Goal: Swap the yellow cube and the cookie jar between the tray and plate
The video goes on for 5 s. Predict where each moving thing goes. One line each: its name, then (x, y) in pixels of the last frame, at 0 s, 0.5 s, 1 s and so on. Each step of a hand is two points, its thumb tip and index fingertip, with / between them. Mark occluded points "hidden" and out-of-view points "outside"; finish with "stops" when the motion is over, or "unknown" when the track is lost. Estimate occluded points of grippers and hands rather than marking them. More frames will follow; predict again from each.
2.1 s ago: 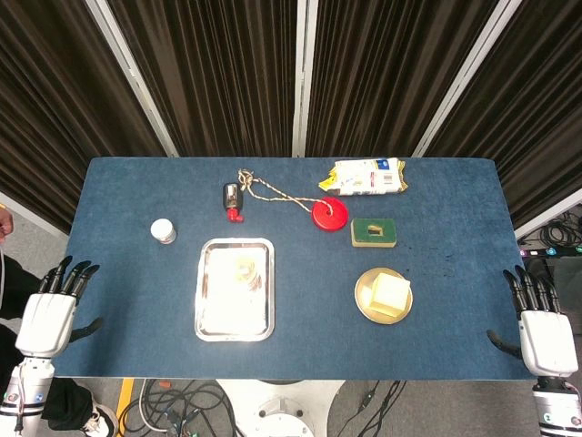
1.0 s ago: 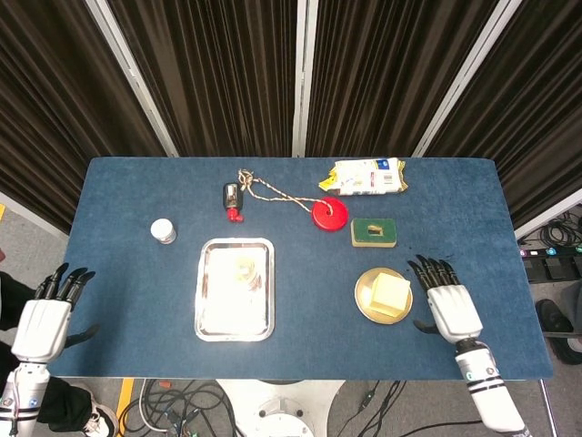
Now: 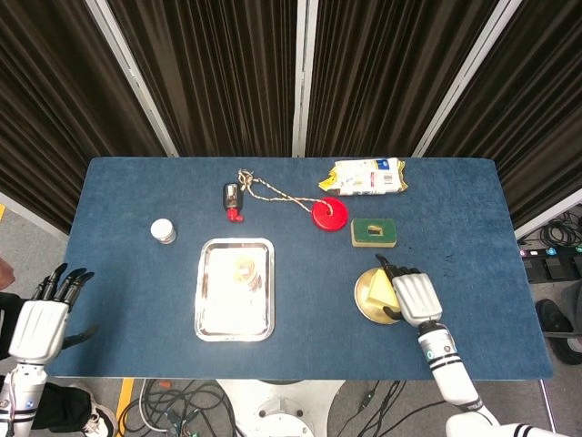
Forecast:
yellow cube: (385, 290) (348, 264) (317, 251) (308, 252) stops
clear round cookie jar: (243, 272) (243, 272) (243, 272) (243, 272) (243, 272) (243, 272) (243, 272) (243, 272) (252, 279) (278, 295) (305, 312)
left robot hand: (97, 327)/(95, 272) (97, 325)/(95, 271) (95, 327)/(94, 272) (96, 328)/(94, 273) (132, 320)/(138, 264) (192, 307)/(210, 249) (231, 301)/(254, 247) (236, 294)/(261, 249) (247, 298)/(270, 261) (272, 313)/(297, 279) (297, 330)/(327, 300)
right robot hand: (384, 309)/(376, 255) (351, 282)/(337, 229) (320, 269)/(299, 219) (315, 271)/(291, 220) (377, 282)/(370, 226) (476, 299)/(499, 235) (497, 305)/(519, 241) (517, 302)/(543, 230) (519, 301)/(545, 229) (525, 300)/(553, 230) (534, 301)/(566, 234)
human hand: (5, 285)/(14, 279) outside (9, 272)/(20, 262) (5, 275)/(11, 268) (2, 264)/(8, 257) (3, 242)/(11, 234) (15, 276)/(14, 294) (1, 254)/(2, 245) (4, 237)/(12, 238) (6, 259)/(15, 258) (5, 287)/(9, 271)

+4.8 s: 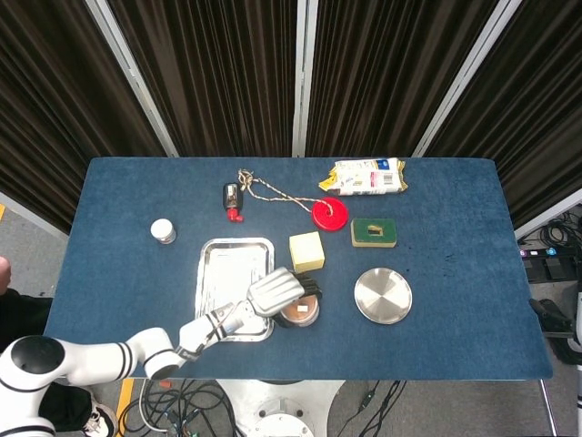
yellow cube: (306, 251) (306, 251) (306, 251) (306, 251) (306, 251) (307, 252) (311, 254) (309, 253) (251, 268) (239, 275) (238, 276)
clear round cookie jar: (300, 308) (311, 317) (316, 314) stops
left robot hand: (292, 326)/(321, 294) (303, 335)/(333, 307) (299, 329)/(336, 297) (286, 299)/(318, 263) (289, 282)/(321, 239) (297, 275)/(325, 231) (302, 273)/(328, 230) (300, 271)/(327, 229) (246, 288)/(267, 242) (233, 293)/(249, 246) (202, 293)/(219, 239)
right robot hand: (530, 300)/(561, 232) (538, 303)/(572, 236) (538, 303)/(572, 236) (532, 299)/(564, 232) (529, 299)/(559, 230) (528, 301)/(556, 231) (525, 302)/(552, 231) (526, 301)/(552, 229) (510, 300)/(542, 231) (508, 300)/(539, 236) (495, 299)/(516, 235)
human hand: (5, 287)/(9, 271) outside outside outside (9, 240)/(21, 231) (19, 263)/(26, 252) (22, 262)/(21, 268) (18, 254)/(23, 243) (20, 263)/(32, 257) (18, 311)/(23, 299) (14, 271)/(21, 262)

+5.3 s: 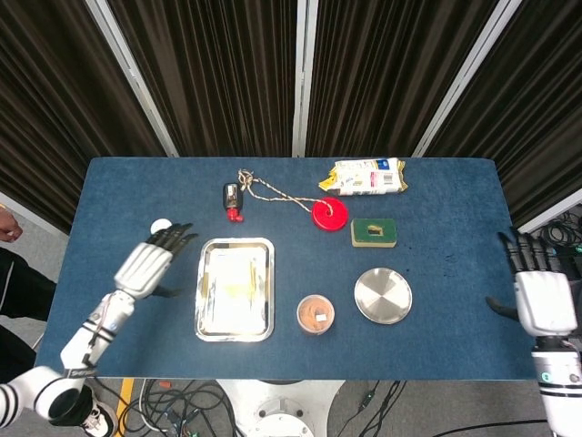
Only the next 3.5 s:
clear round cookie jar: (316, 314) (316, 314) (316, 314) (315, 314) (322, 310) (364, 289) (382, 288) (383, 288)
left robot hand: (181, 292)/(197, 235) (122, 301)/(125, 243) (110, 305)/(109, 249) (105, 308)/(101, 251) (108, 310)/(105, 252) (111, 310)/(109, 252) (110, 308)/(107, 251) (107, 308)/(104, 250)
right robot hand: (486, 298)/(499, 233) (405, 312)/(379, 254) (346, 334)/(307, 285) (326, 342)/(288, 300) (327, 330)/(302, 297) (364, 309)/(348, 272) (381, 311)/(363, 265) (408, 310)/(395, 252)
human hand: (11, 240)/(20, 233) (11, 290)/(21, 283) (10, 297)/(21, 289) (16, 262)/(24, 253) (14, 293)/(22, 284) (8, 311)/(17, 303) (17, 284)/(26, 277) (13, 309)/(23, 300)

